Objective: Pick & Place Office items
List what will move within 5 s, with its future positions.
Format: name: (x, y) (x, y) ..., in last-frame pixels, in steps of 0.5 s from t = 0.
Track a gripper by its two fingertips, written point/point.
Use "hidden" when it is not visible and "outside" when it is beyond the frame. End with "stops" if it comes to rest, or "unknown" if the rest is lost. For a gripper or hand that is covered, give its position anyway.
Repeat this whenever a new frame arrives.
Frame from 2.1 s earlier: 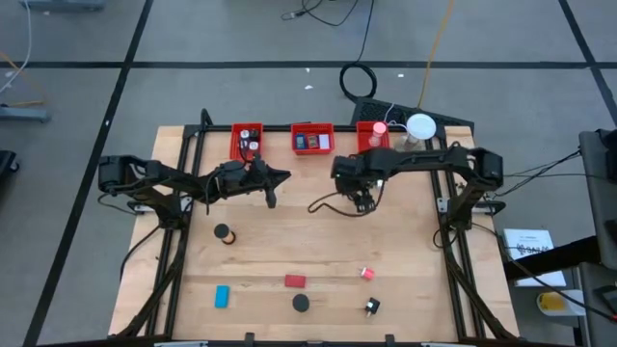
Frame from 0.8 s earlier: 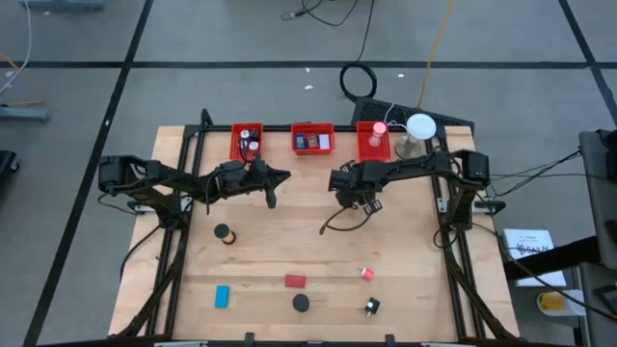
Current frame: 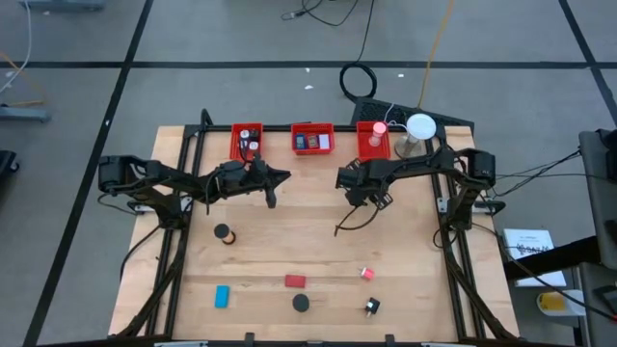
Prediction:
robot's right gripper: (371, 190)/(363, 180) (364, 192)/(358, 183) (331, 195)/(331, 183) (332, 188)/(337, 179) (336, 184)/(344, 172) (338, 176)/(342, 170) (340, 182)/(344, 175) (333, 187)/(343, 171) (333, 190)/(341, 175) (336, 189)/(341, 179) (354, 147)/(362, 137)

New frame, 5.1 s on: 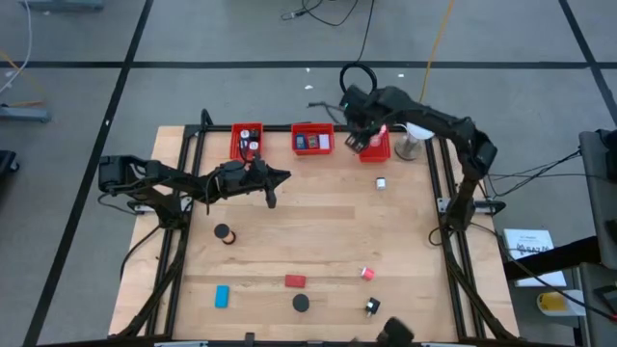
robot's left gripper: (290, 173)/(291, 174) (290, 172)/(291, 174) (290, 172)/(291, 174) (290, 172)/(291, 174) (290, 173)/(291, 174) (290, 172)/(291, 174) (290, 173)/(291, 174) (290, 173)/(291, 174) (292, 171)/(292, 172) (306, 194)/(306, 194) (302, 207)/(302, 207)
robot's right gripper: (360, 139)/(368, 130) (361, 131)/(368, 121) (361, 133)/(367, 124) (361, 139)/(367, 130) (357, 137)/(364, 127) (358, 136)/(366, 123) (357, 128)/(364, 117) (350, 157)/(350, 156) (356, 167)/(356, 166) stops

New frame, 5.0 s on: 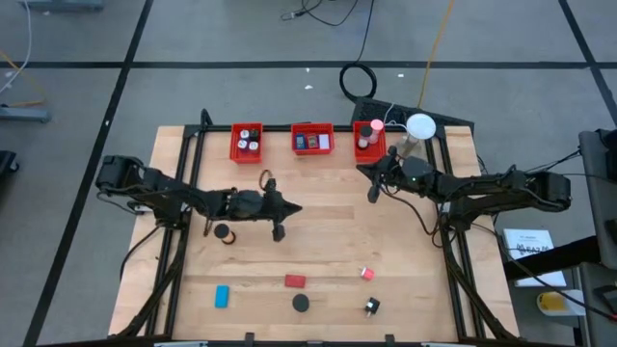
small white and black item: hidden hidden hidden hidden hidden (357, 181) (339, 184) (326, 191) hidden hidden hidden
robot's left gripper: (302, 207)/(302, 207) (304, 194)/(304, 194) (308, 173)/(308, 173) (306, 166)/(306, 167) (311, 167)/(311, 168) (310, 168)/(311, 169) (310, 188)/(311, 190) (312, 188)/(319, 194) (321, 192)/(327, 196) (321, 193)/(324, 196) (268, 194)/(274, 198)
robot's right gripper: (356, 166)/(356, 166) (375, 183)/(376, 182) (377, 183)/(387, 179) (376, 181)/(387, 178) (374, 189)/(387, 185) (371, 185)/(377, 182) (333, 189)/(336, 182) (322, 195)/(324, 187) (320, 202)/(321, 194) stops

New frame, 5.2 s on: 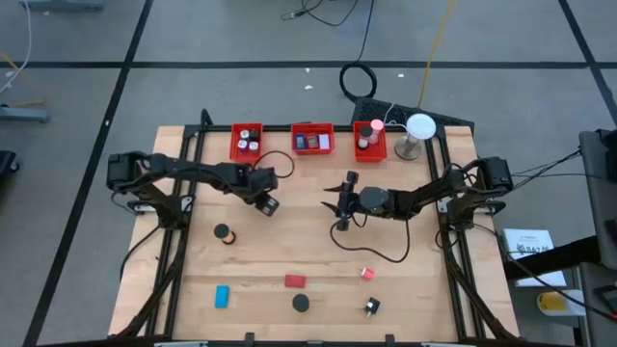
robot's left gripper: (259, 198)/(265, 202) (250, 198)/(257, 202) (249, 191)/(261, 198) (251, 189)/(258, 201) (249, 191)/(254, 201) (251, 181)/(255, 187) (236, 149)/(243, 152) (237, 151)/(243, 153) (236, 150)/(243, 153) (237, 143)/(246, 148) (268, 149)/(270, 151)

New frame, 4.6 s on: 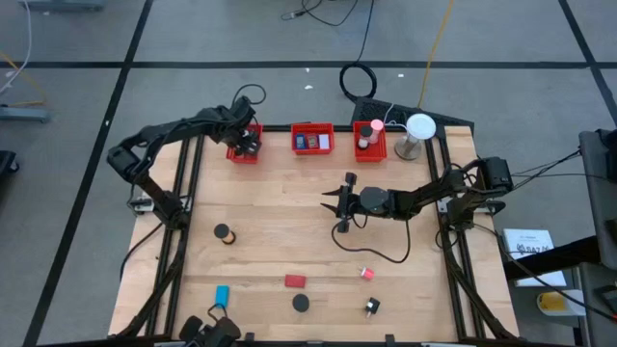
blue eraser: (222, 296) (222, 296) (222, 296) (222, 296) (222, 296) (222, 296) hidden (222, 296) (224, 295) (228, 292) (267, 239)
robot's left gripper: (237, 141)/(246, 145) (277, 156)/(277, 157) (295, 189)/(295, 190) (300, 215)/(300, 215) (297, 238)/(297, 238) (277, 271)/(277, 271) (230, 303)/(230, 303) (213, 303)/(225, 306) (213, 295)/(230, 297) (217, 292)/(227, 295) (262, 228)/(270, 234)
robot's right gripper: (321, 203)/(322, 195) (321, 202)/(322, 195) (326, 197)/(326, 197) (334, 195)/(334, 195) (334, 197)/(334, 197) (333, 201)/(333, 201) (327, 208)/(327, 208) (325, 208)/(325, 208) (325, 208)/(325, 208) (325, 201)/(325, 201) (330, 187)/(330, 187)

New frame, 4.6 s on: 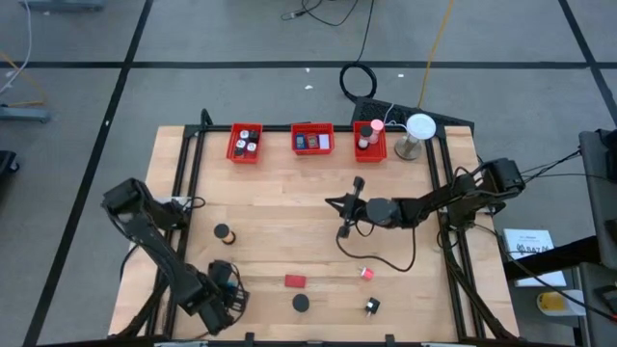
blue eraser: (228, 291) (277, 226) (309, 186) (319, 183) (317, 186) (317, 186) (317, 185) (318, 180) (319, 160) hidden (325, 143)
robot's left gripper: (224, 289)/(233, 292) (274, 212)/(281, 218) (322, 184)/(325, 192) (323, 183)/(323, 190) (318, 187)/(316, 195) (318, 187)/(316, 195) (319, 185)/(317, 193) (318, 183)/(315, 195) (288, 157)/(292, 167) (287, 166)/(288, 168) (288, 173)/(289, 175)
robot's right gripper: (325, 199)/(325, 199) (334, 183)/(334, 183) (354, 167)/(354, 167) (343, 179)/(343, 178) (325, 192)/(325, 181) (317, 190)/(321, 176) (311, 191)/(314, 179) (312, 187)/(313, 179) (312, 152)/(317, 145) (313, 124)/(320, 121) (316, 135)/(323, 132)

